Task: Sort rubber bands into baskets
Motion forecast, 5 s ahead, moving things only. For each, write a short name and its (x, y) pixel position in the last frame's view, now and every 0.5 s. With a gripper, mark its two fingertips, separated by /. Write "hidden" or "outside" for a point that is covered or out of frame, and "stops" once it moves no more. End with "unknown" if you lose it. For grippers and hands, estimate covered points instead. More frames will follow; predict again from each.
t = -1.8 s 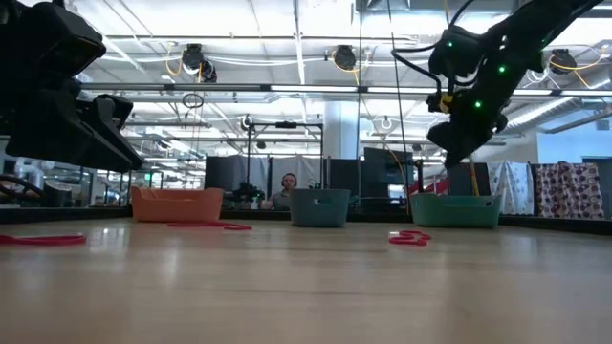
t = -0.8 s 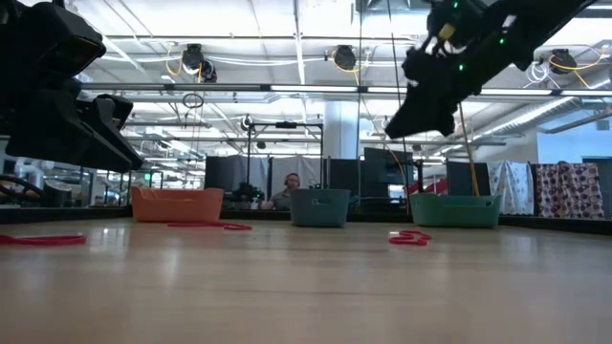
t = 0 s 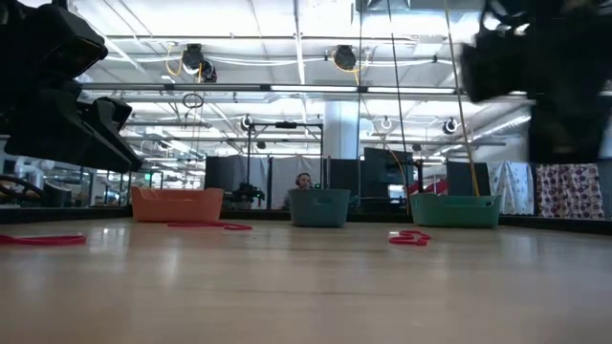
robot's left gripper: (139, 167)/(128, 168) (141, 166)/(129, 168) (166, 169)/(158, 172) (166, 173)/(158, 176) stops
robot's right gripper: (577, 118)/(574, 145) outside outside outside outside outside outside outside (508, 98)/(507, 98) (445, 111)/(445, 111) (456, 123)/(456, 123)

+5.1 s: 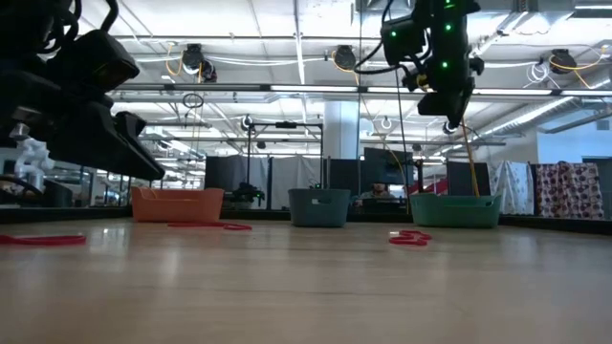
red rubber band: (40, 240) (40, 240) (40, 240) (40, 240) (40, 240) (40, 240) (40, 240) (41, 240) (70, 232) (191, 196) (312, 160)
robot's left gripper: (163, 176)/(155, 177) (154, 204)/(148, 205) (186, 148)/(186, 149) (152, 109)/(152, 111) (148, 115)/(147, 117) (140, 131)/(137, 133) (121, 158)/(114, 161) (119, 160)/(113, 162) (119, 161)/(113, 163) (117, 162)/(111, 163) (125, 165)/(119, 165)
robot's right gripper: (457, 124)/(457, 124) (452, 161)/(452, 161) (461, 180)/(461, 179) (454, 166)/(458, 160) (300, 83)/(304, 93) (131, 98)/(145, 108) outside/(19, 182) outside/(26, 240) (25, 216)/(25, 216) (228, 173)/(228, 173) (341, 134)/(341, 134)

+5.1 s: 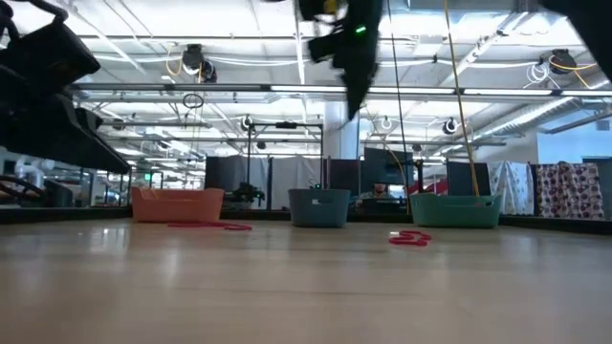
red rubber band: (337, 153) (402, 164) (435, 185) hidden hidden hidden hidden hidden hidden hidden hidden
red rubber band: (210, 226) (210, 226) (210, 226) (210, 226) (210, 226) (210, 226) (210, 226) (210, 226) (211, 226) (212, 225) (243, 183)
robot's left gripper: (127, 169)/(122, 168) (135, 195)/(130, 196) (147, 197)/(142, 199) (162, 195)/(159, 198) (158, 201)/(154, 204) (144, 218)/(136, 222) (149, 169)/(143, 172) (139, 164)/(136, 167) (135, 168)/(133, 170) stops
robot's right gripper: (352, 119)/(352, 119) (424, 132)/(424, 132) (444, 169)/(444, 169) (452, 174)/(452, 174) (436, 172)/(441, 172) (338, 101)/(341, 108) (243, 158)/(249, 161) (206, 205)/(214, 205) (226, 234)/(233, 231) (220, 225)/(220, 225) (257, 160)/(257, 160)

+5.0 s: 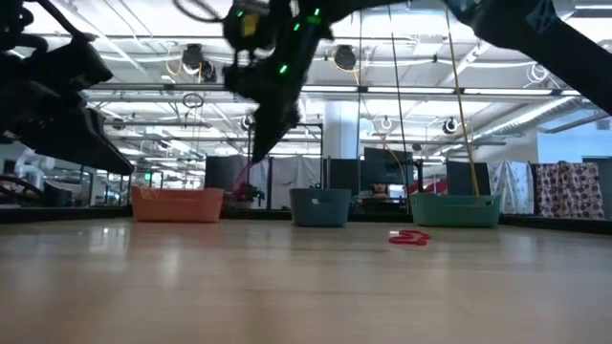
red rubber band: (243, 183) (343, 168) (429, 181) hidden hidden hidden hidden hidden hidden hidden hidden
robot's left gripper: (133, 171)/(130, 172) (132, 187)/(128, 187) (132, 218)/(128, 219) (135, 234)/(130, 236) (144, 227)/(140, 231) (153, 226)/(150, 229) (178, 177)/(174, 176) (181, 162)/(176, 159) (179, 168)/(173, 166) stops
robot's right gripper: (257, 160)/(257, 160) (359, 138)/(359, 138) (433, 158)/(433, 158) (453, 192)/(453, 192) (460, 193)/(460, 193) (457, 196)/(459, 194) (460, 180)/(465, 177) (415, 145)/(414, 151) (412, 198)/(401, 199) (408, 246)/(396, 244) (401, 248)/(401, 248)

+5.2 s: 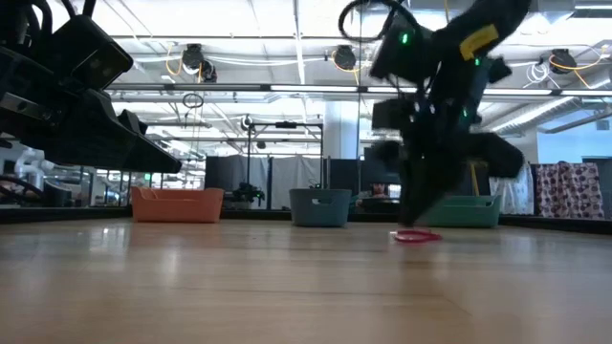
red rubber band: (416, 235) (428, 151) (442, 140) hidden hidden hidden hidden hidden hidden hidden hidden
robot's left gripper: (179, 169)/(173, 168) (179, 169)/(173, 168) (179, 169)/(173, 168) (176, 177)/(170, 177) (175, 180)/(169, 180) (175, 180)/(169, 180) (176, 175)/(170, 175) (188, 36)/(182, 28) (184, 32)/(181, 25) (205, 48)/(202, 42) (188, 74)/(186, 67)
robot's right gripper: (404, 225)/(404, 225) (425, 123)/(425, 123) (437, 109)/(437, 109) (442, 145)/(442, 145) (455, 180)/(455, 180) (458, 180)/(458, 177) (434, 148)/(437, 145) (378, 61)/(378, 69) (386, 49)/(384, 56) (393, 83)/(391, 88) (434, 61)/(431, 69)

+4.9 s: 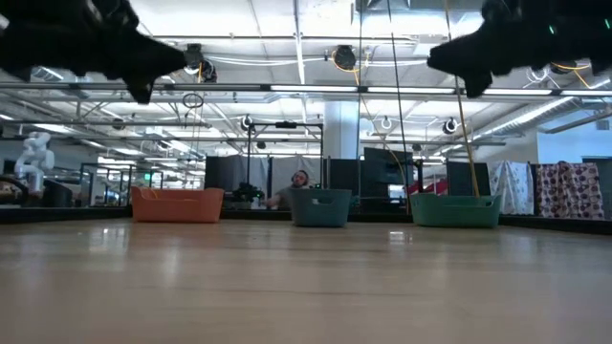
robot's left gripper: (187, 64)/(184, 57) (181, 97)/(179, 90) (164, 73)/(160, 66) (164, 82)/(160, 76) stops
robot's right gripper: (428, 54)/(425, 61) (445, 109)/(442, 114) (471, 113)/(466, 117) (484, 106)/(476, 111) stops

